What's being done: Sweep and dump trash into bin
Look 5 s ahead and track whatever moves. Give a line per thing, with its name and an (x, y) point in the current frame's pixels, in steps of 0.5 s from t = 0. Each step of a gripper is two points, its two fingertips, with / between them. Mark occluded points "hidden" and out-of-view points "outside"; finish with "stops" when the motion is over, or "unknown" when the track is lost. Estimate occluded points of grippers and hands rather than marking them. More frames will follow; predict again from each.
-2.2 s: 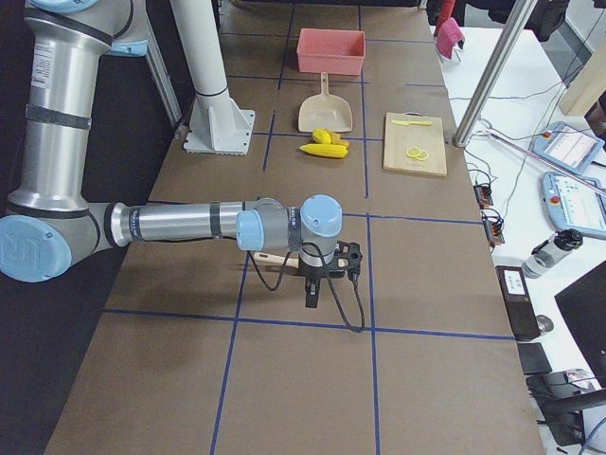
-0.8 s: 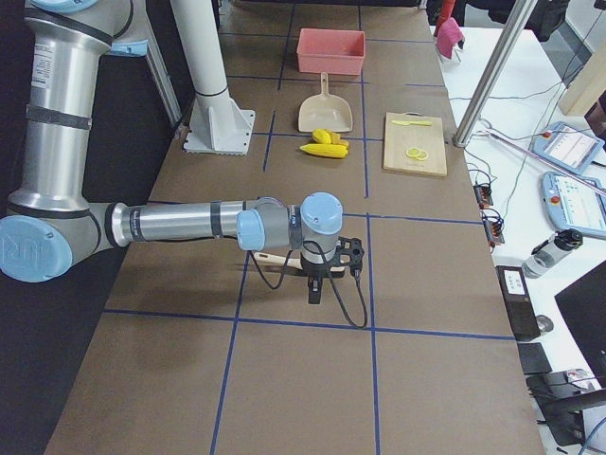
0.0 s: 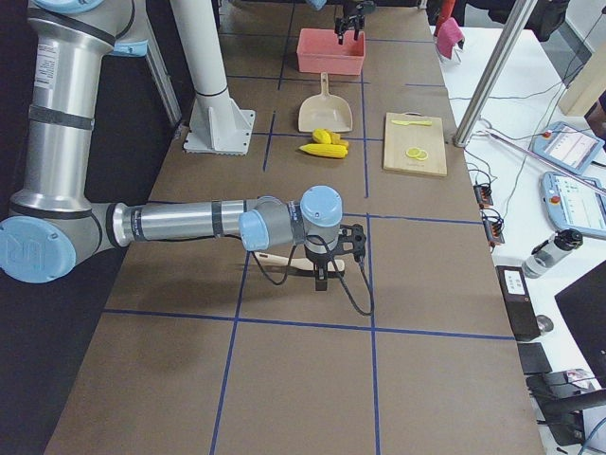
beige hand brush with black bristles: (304, 265) (304, 265) (304, 265) (304, 265) (304, 265) (304, 265) (304, 265) (304, 265) (304, 263) (307, 245) (318, 200)
robot's left gripper: (353, 44)/(339, 47) (345, 71)/(327, 74) (341, 81)/(322, 82) (333, 89)/(315, 88) (331, 95)/(314, 94) (325, 98)/(319, 98) stops
robot's right gripper: (319, 254)/(321, 284) (320, 252)/(323, 282) (320, 251)/(323, 281) (320, 250)/(323, 280) (320, 249)/(323, 279) (318, 245)/(321, 273) (302, 241)/(302, 267) (284, 249)/(282, 274) (279, 251)/(278, 273) (281, 244)/(281, 251) (294, 201)/(295, 207)

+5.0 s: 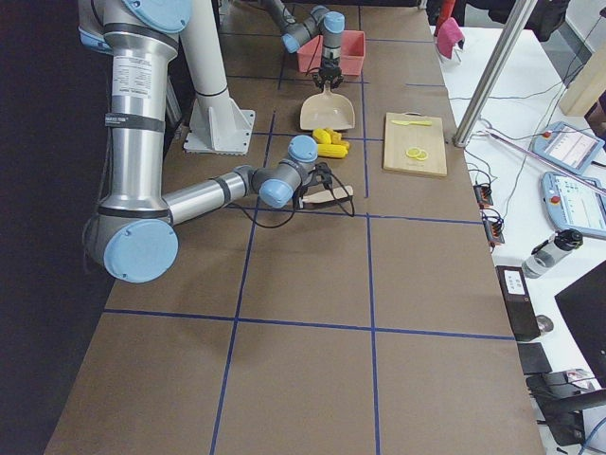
beige hand brush with black bristles: (319, 197) (320, 185) (320, 172) (321, 161) (318, 156) (316, 151) (314, 145) (315, 139) (318, 140) (325, 148) (332, 157)
beige dustpan: (328, 108) (329, 108) (330, 109) (330, 109) (330, 111) (329, 113) (328, 115) (327, 120) (329, 120) (335, 112) (341, 105)
yellow corn cob: (325, 150) (325, 150) (325, 150) (325, 149) (324, 145) (323, 141) (323, 136) (324, 129) (326, 122) (332, 116) (337, 110)
small yellow toy vegetable: (322, 136) (322, 136) (322, 136) (322, 136) (323, 133) (325, 130) (325, 127) (318, 122) (317, 116) (321, 110) (326, 104)
orange-brown toy ginger root: (337, 140) (337, 140) (337, 140) (338, 140) (341, 138) (345, 137) (347, 134) (342, 125) (341, 116) (346, 108) (351, 100)
robot's left gripper: (327, 97)/(321, 97) (331, 96)/(325, 96) (330, 96)/(324, 96) (328, 97)/(322, 97) (326, 99)/(320, 99) (326, 100)/(320, 99) (325, 102)/(319, 102) (323, 108)/(317, 108) (323, 109)/(317, 109) (324, 110)/(318, 110) (331, 100)/(324, 101)
robot's right gripper: (295, 199)/(296, 205) (302, 173)/(304, 179) (297, 166)/(299, 171) (298, 160)/(298, 165) (294, 153)/(294, 159) (289, 147)/(289, 152) (290, 141)/(289, 146) (291, 133)/(291, 138) (294, 129)/(294, 134) (303, 127)/(303, 133) (308, 142)/(307, 148)

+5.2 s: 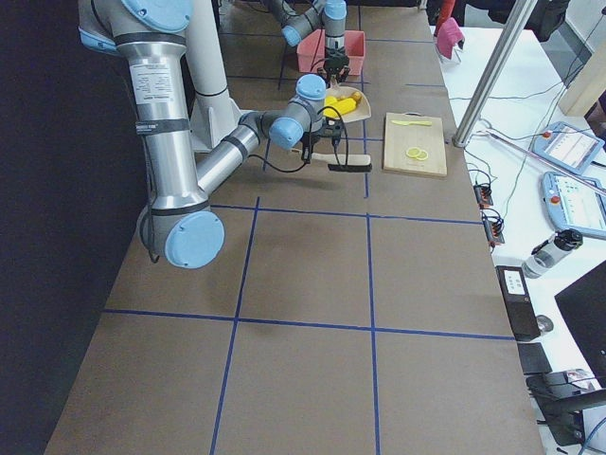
beige hand brush with black bristles: (334, 160) (324, 211) (314, 246) (307, 271) (307, 271) (307, 271) (307, 270) (308, 269) (309, 268) stops
beige dustpan: (343, 102) (357, 74) (356, 48) (352, 26) (347, 17) (343, 13) (341, 13) (338, 12) (333, 34) (327, 64) (321, 94)
yellow corn cob: (339, 108) (353, 78) (352, 53) (348, 31) (343, 23) hidden hidden hidden hidden hidden hidden
small yellow toy vegetable: (328, 101) (341, 73) (340, 49) (337, 27) (335, 17) (331, 20) (326, 34) (321, 48) stops
orange-brown toy ginger root: (353, 98) (368, 67) (365, 41) (361, 18) (356, 10) (349, 14) (340, 31) (330, 47) hidden hidden hidden
robot's left gripper: (334, 93)/(328, 93) (346, 66)/(340, 67) (348, 40)/(342, 41) (342, 14)/(336, 15) outside/(337, 1) outside outside outside (344, 8)/(338, 9) (324, 59)/(318, 59) (321, 85)/(314, 85)
robot's right gripper: (308, 157)/(307, 163) (294, 208)/(294, 215) (279, 254)/(278, 262) (277, 267)/(276, 274) (277, 267)/(276, 275) (277, 267)/(276, 274) (277, 266)/(276, 274) (277, 266)/(277, 273) (279, 264)/(278, 271) stops

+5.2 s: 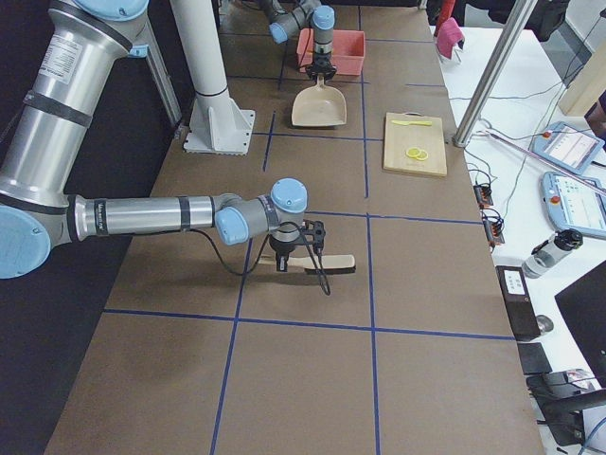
robot's left gripper: (321, 88)/(315, 88) (320, 93)/(314, 93) (319, 94)/(313, 94) (324, 94)/(313, 94) (343, 67)/(323, 71) (353, 39)/(335, 45) (355, 20)/(341, 28) (350, 6)/(341, 15) outside/(341, 1) outside outside
robot's right gripper: (281, 260)/(281, 268) (282, 260)/(282, 267) (284, 258)/(283, 265) (284, 256)/(284, 264) (282, 253)/(281, 261) (278, 254)/(278, 261) (275, 258)/(274, 266) (280, 243)/(278, 265) (292, 240)/(288, 268) (299, 255)/(296, 284) (312, 264)/(314, 295)

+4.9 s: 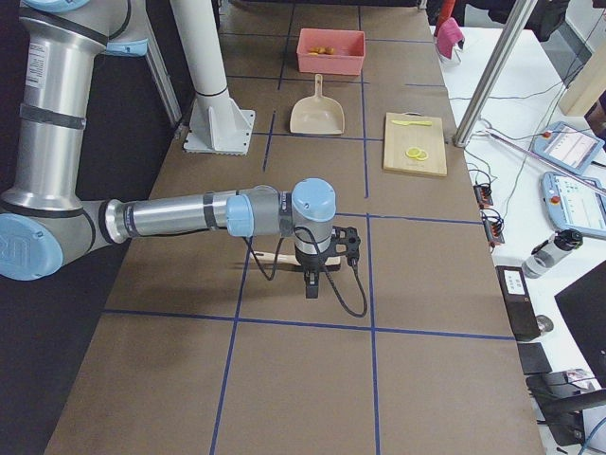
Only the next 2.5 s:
robot's right gripper: (310, 262)/(311, 293) (313, 267)/(315, 298) (317, 268)/(319, 300) (317, 272)/(319, 304) (317, 274)/(319, 305) (321, 272)/(324, 304)

